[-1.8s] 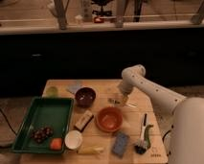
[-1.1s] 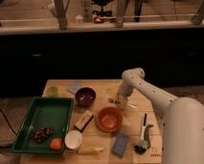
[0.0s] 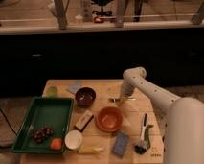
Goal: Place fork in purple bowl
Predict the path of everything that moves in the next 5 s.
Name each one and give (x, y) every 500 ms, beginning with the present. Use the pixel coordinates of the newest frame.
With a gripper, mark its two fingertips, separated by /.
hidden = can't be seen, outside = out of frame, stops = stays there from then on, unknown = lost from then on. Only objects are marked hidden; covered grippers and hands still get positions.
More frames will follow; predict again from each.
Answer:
metal fork: (122, 99) (118, 98) (114, 96) (110, 95) (106, 93) (102, 92) (98, 90) (96, 90) (95, 90) (94, 90) (93, 90)
robot's right gripper: (122, 101)/(122, 100) (122, 99)/(122, 98) (120, 93)/(120, 92) (111, 91)/(111, 90) (106, 91)/(106, 90) (102, 91)/(102, 90) (99, 91)/(98, 90) (95, 92)/(95, 91) (92, 92)/(91, 91) (89, 92)/(89, 91) (88, 93)/(87, 92)

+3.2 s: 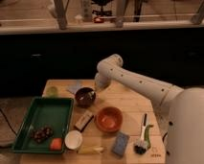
metal fork: (97, 90) (96, 90) (95, 90) (94, 90) (93, 90) (92, 90) (91, 90) (90, 90) (89, 90) (88, 91) (87, 91)
robot's right gripper: (97, 92)/(97, 90) (94, 92)/(94, 91) (91, 92)/(91, 91) (89, 92)/(88, 91) (87, 92)/(86, 92) (86, 93)/(86, 92) (86, 93)/(85, 92) (85, 93)/(85, 92) (86, 93)/(84, 91) stops

